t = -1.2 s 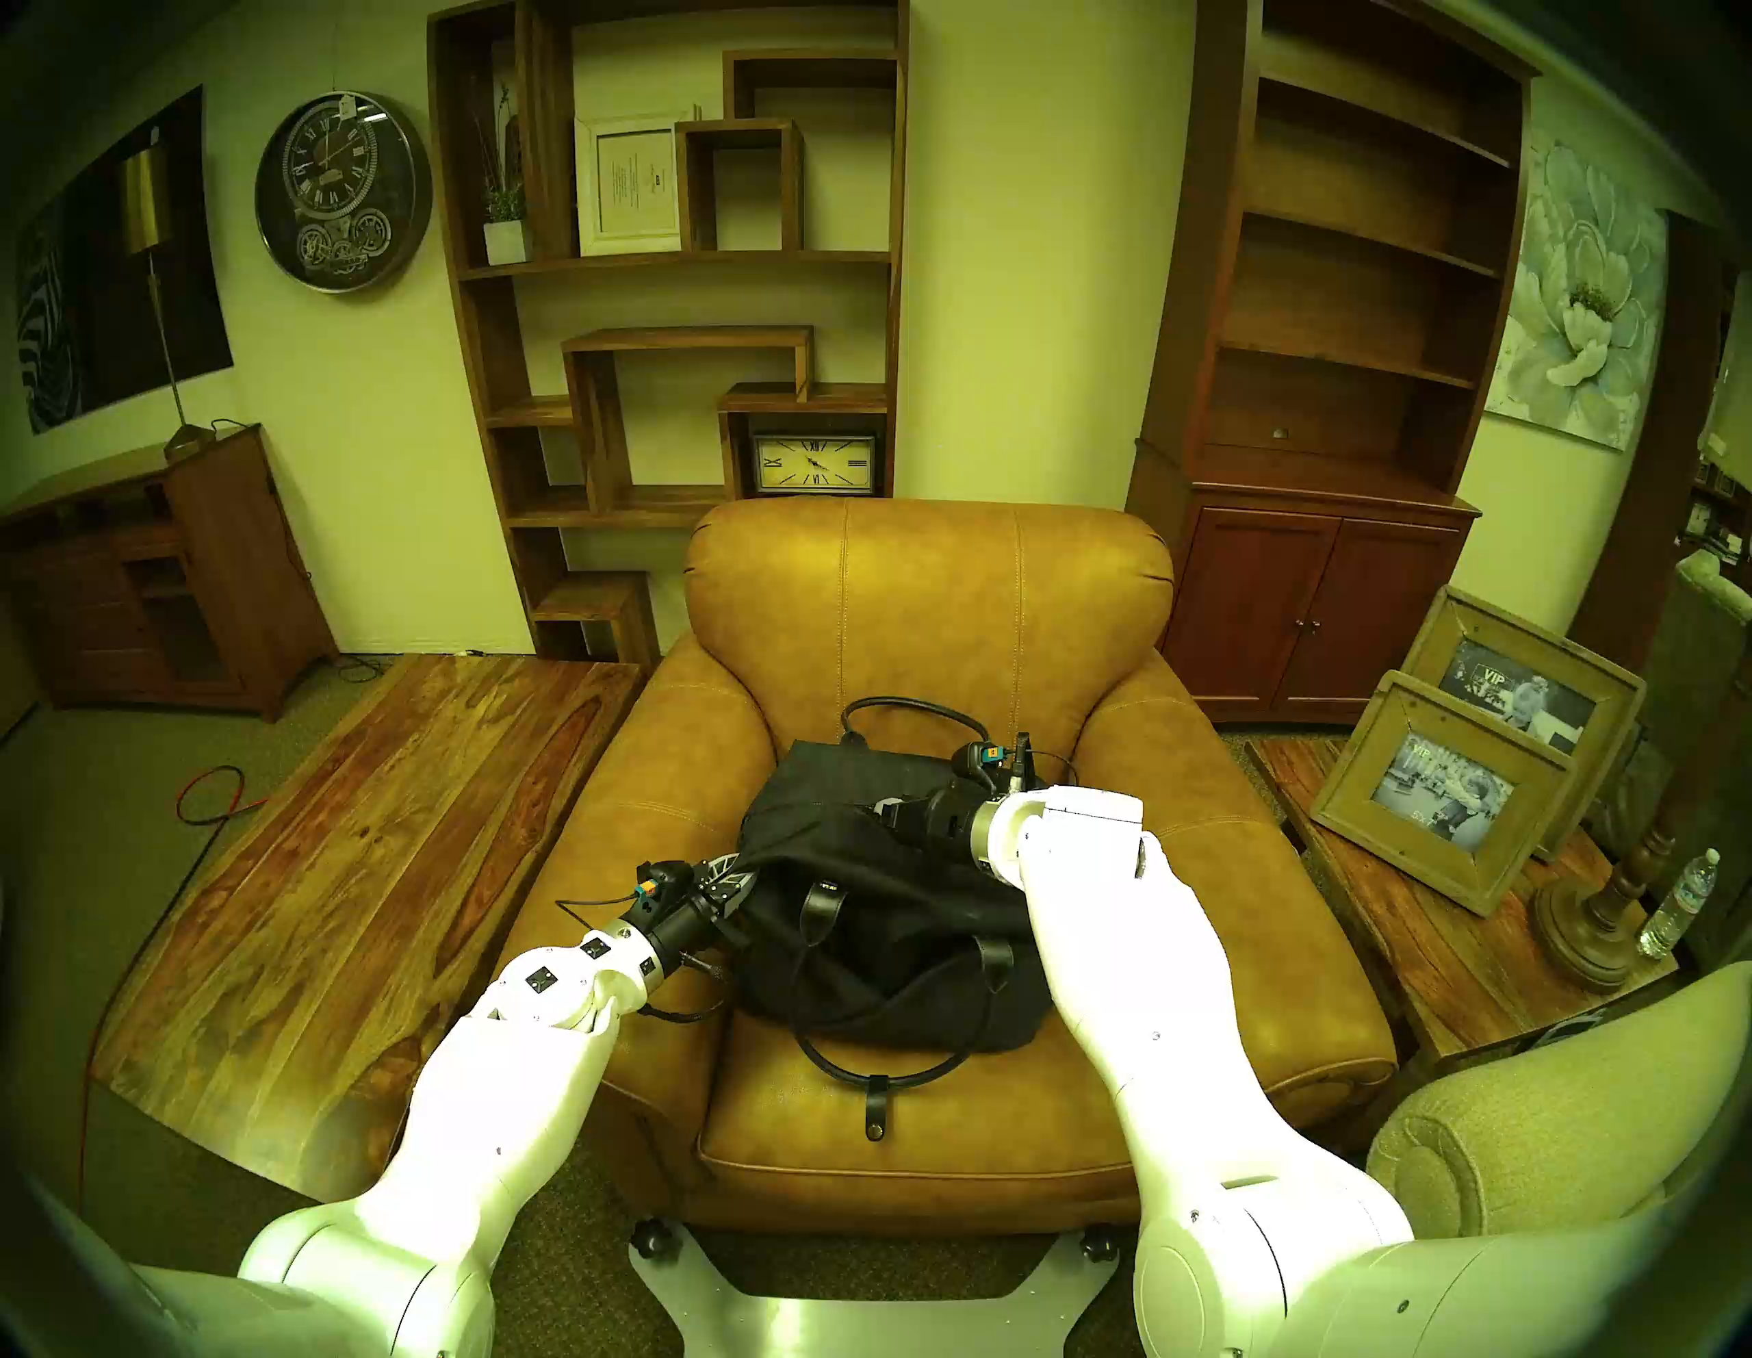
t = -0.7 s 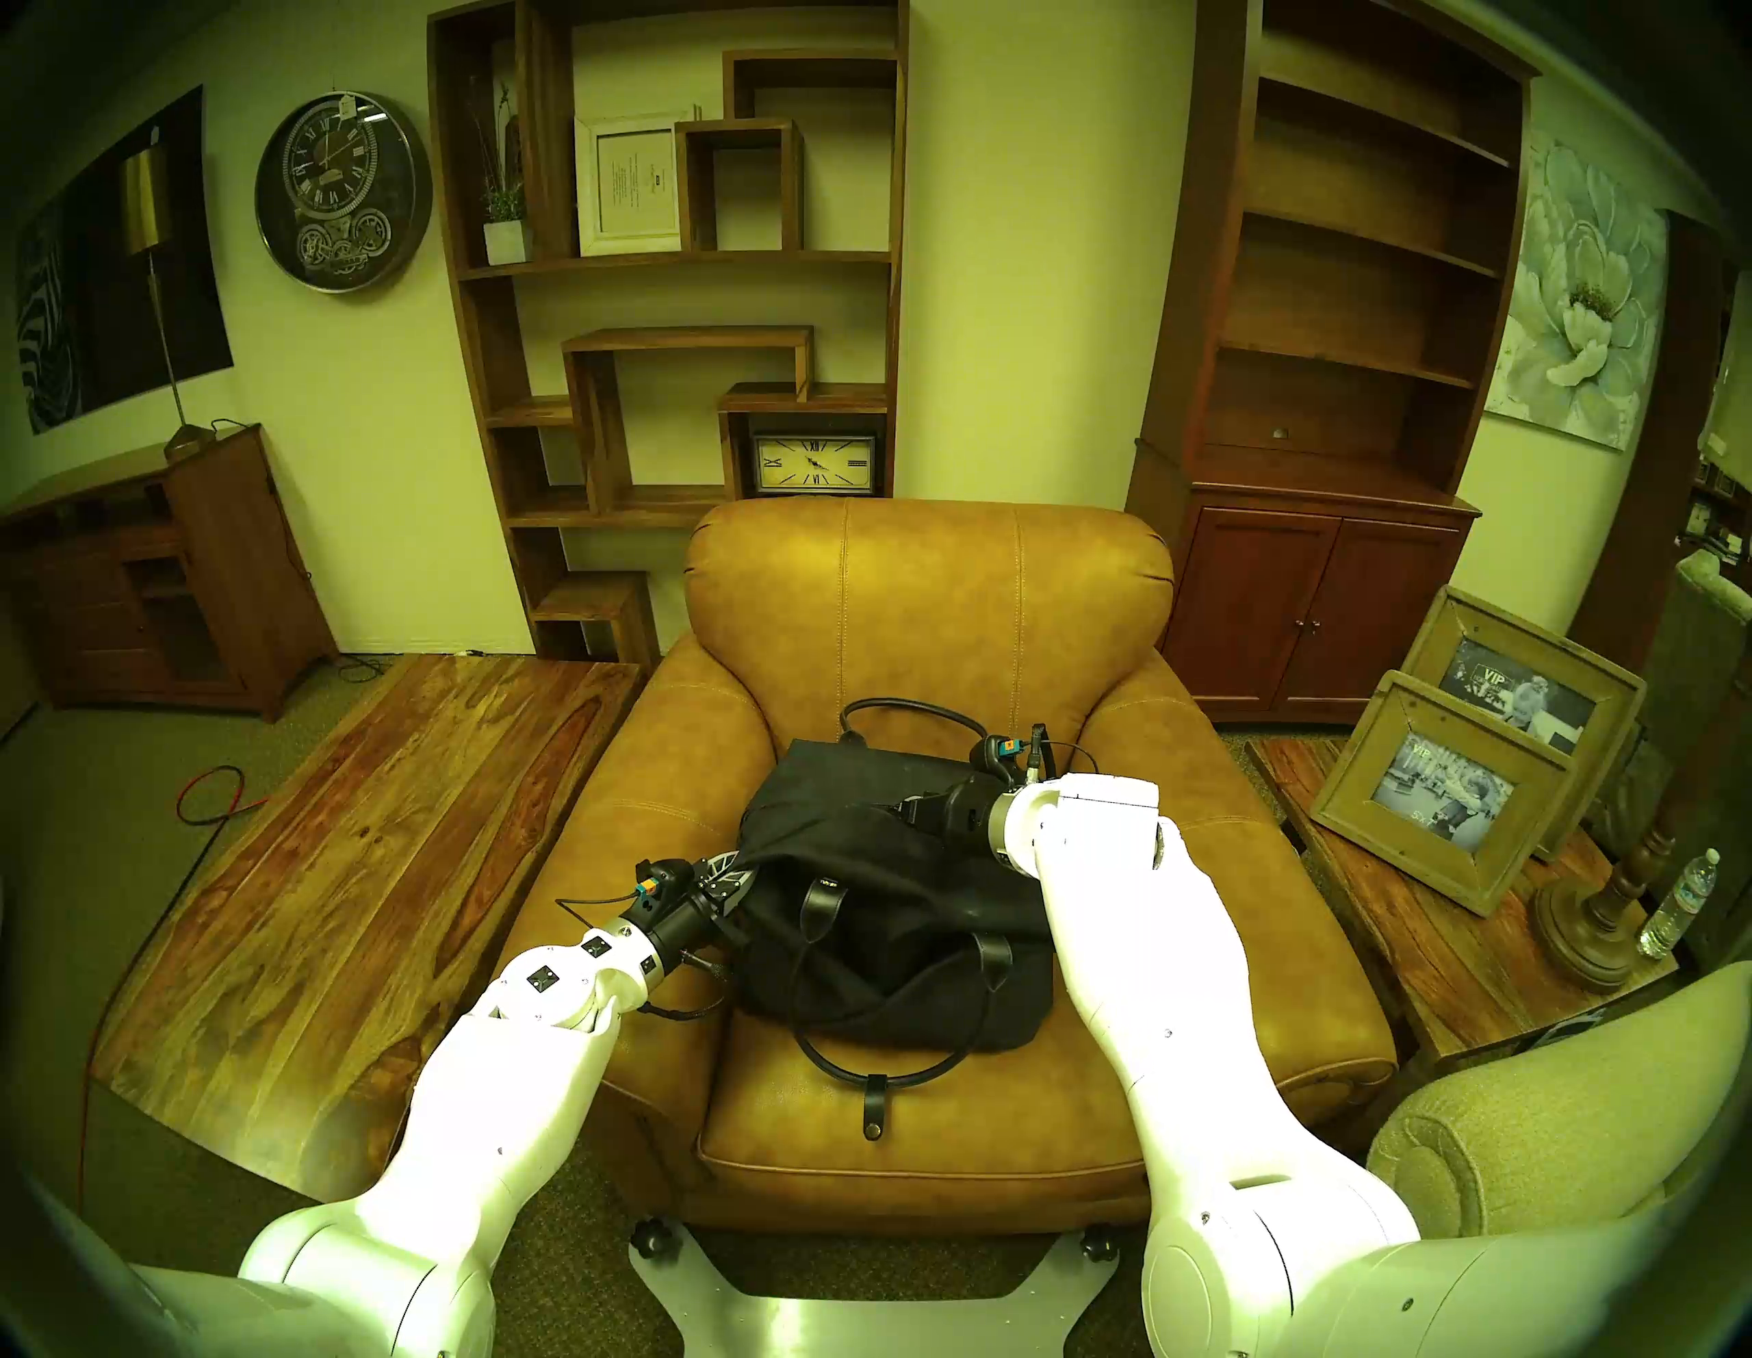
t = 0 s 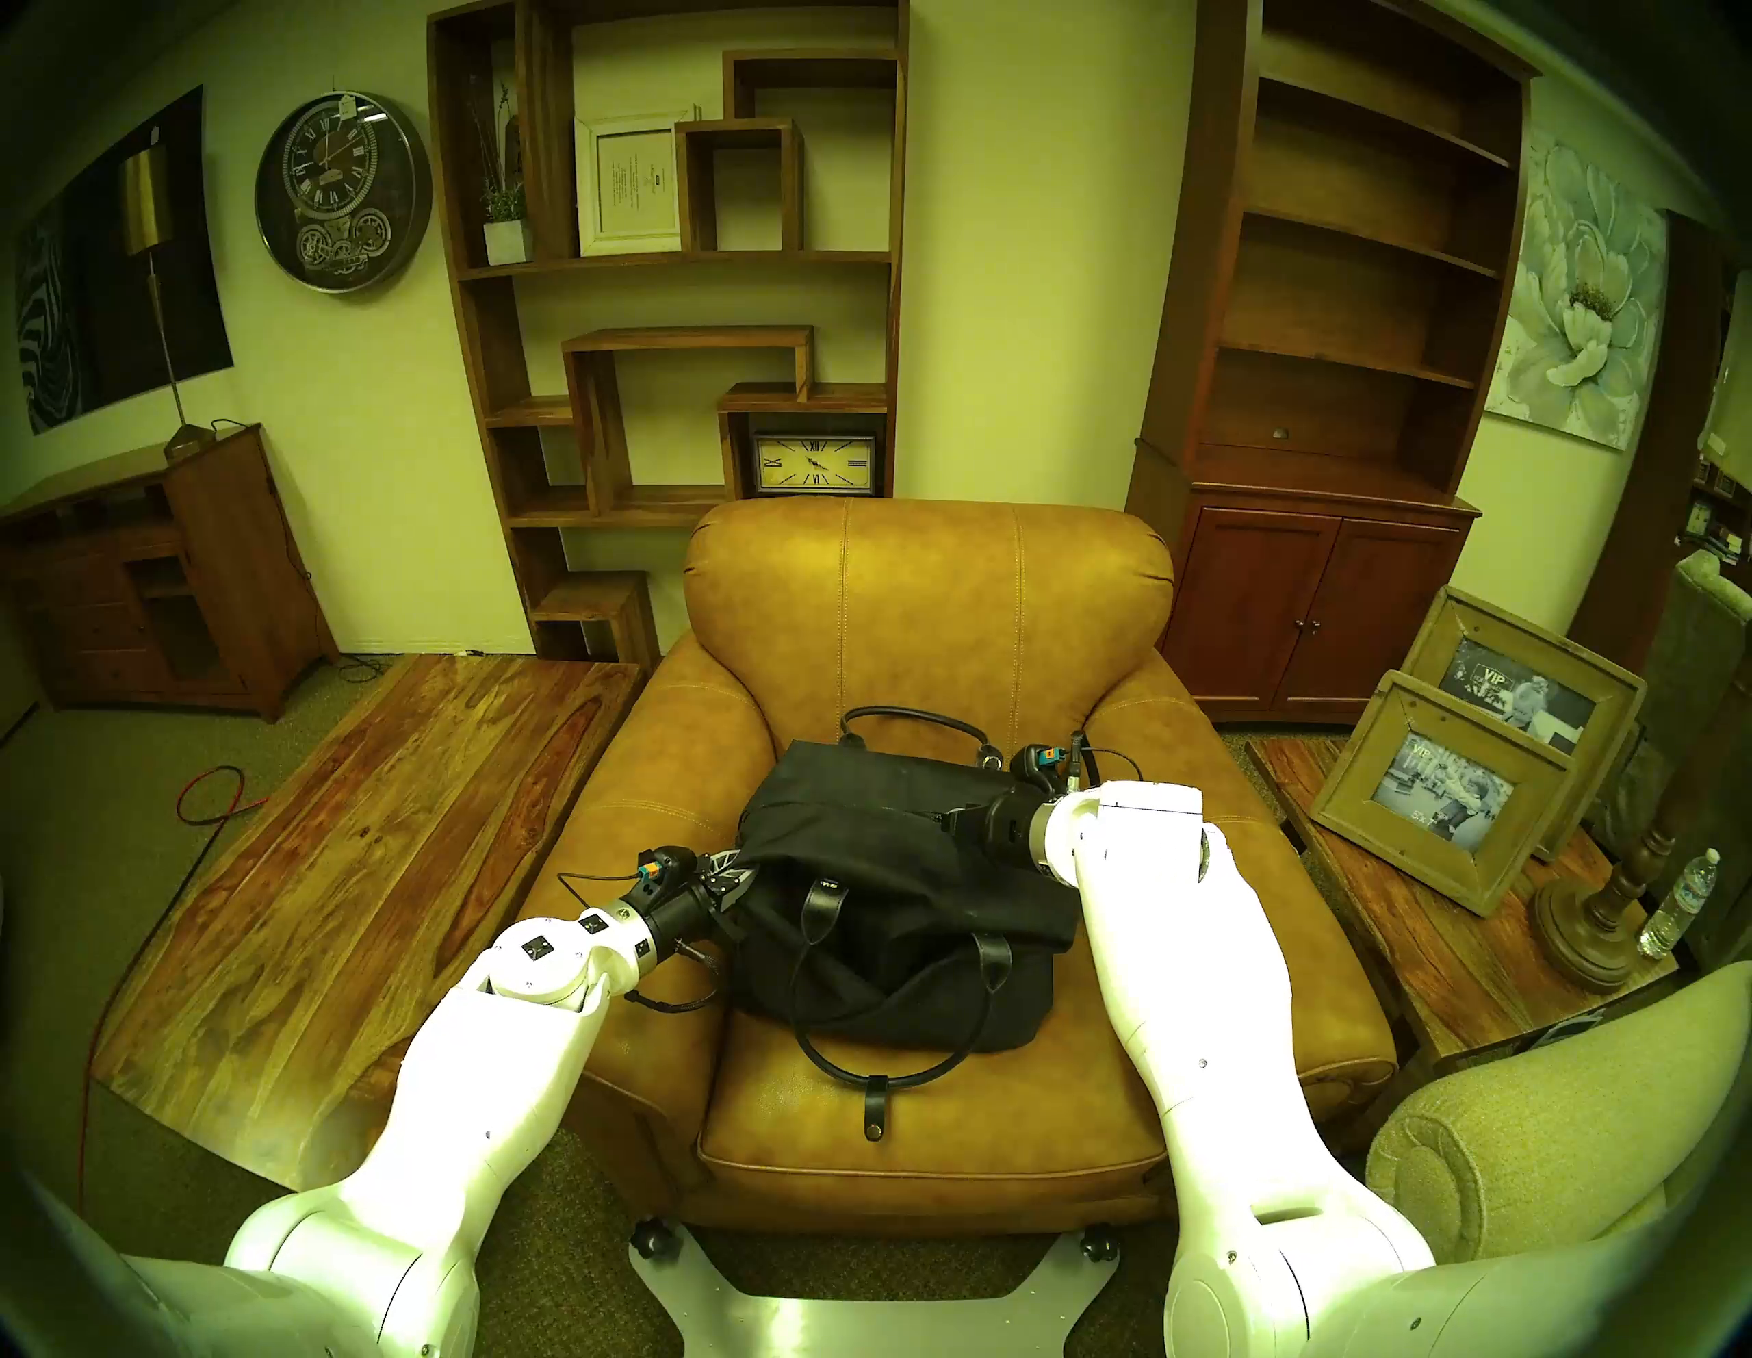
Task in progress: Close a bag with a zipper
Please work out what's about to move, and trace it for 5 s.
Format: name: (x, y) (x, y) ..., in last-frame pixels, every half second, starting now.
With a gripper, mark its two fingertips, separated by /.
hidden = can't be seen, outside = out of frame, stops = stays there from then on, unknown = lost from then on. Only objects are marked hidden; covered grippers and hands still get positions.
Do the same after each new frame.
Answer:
robot's right gripper: (947, 817)/(945, 817) (977, 821)/(975, 821) (1005, 819)/(1003, 818) (1033, 832)/(1031, 832) (1057, 847)/(1054, 847) (1085, 855)/(1082, 855) (1097, 876)/(1095, 876) (1090, 887)/(1088, 886) (1078, 895)/(1076, 894) (1095, 875)/(1084, 874) (1090, 781)/(1035, 789)

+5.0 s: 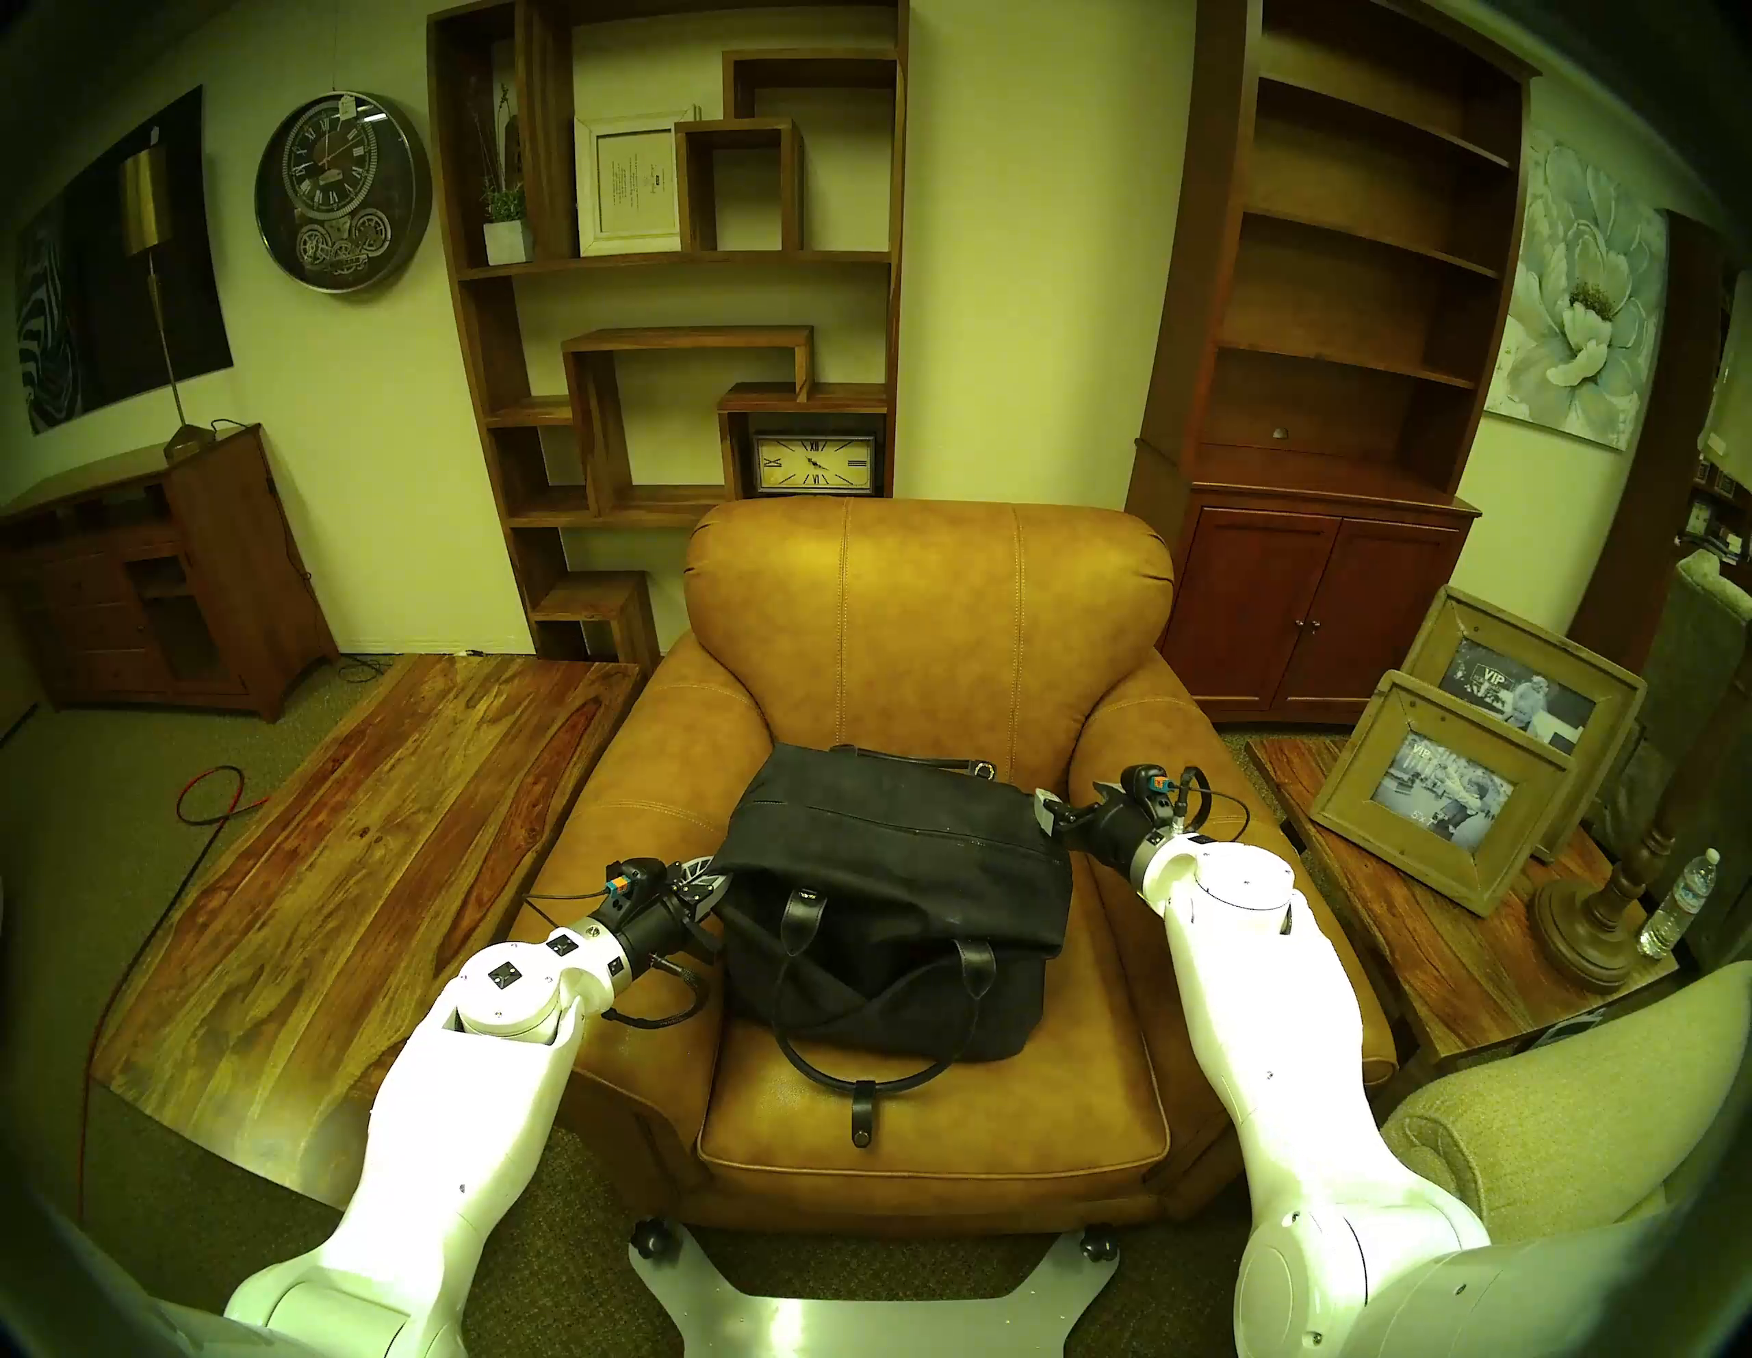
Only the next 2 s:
robot's left gripper: (730, 853)/(734, 856) (702, 808)/(716, 818) (672, 763)/(734, 811) (689, 768)/(754, 820) (669, 778)/(738, 824)
robot's right gripper: (1090, 781)/(1035, 789) (1033, 715)/(975, 733) (962, 721)/(902, 753) (962, 783)/(901, 822) (1026, 819)/(958, 856)

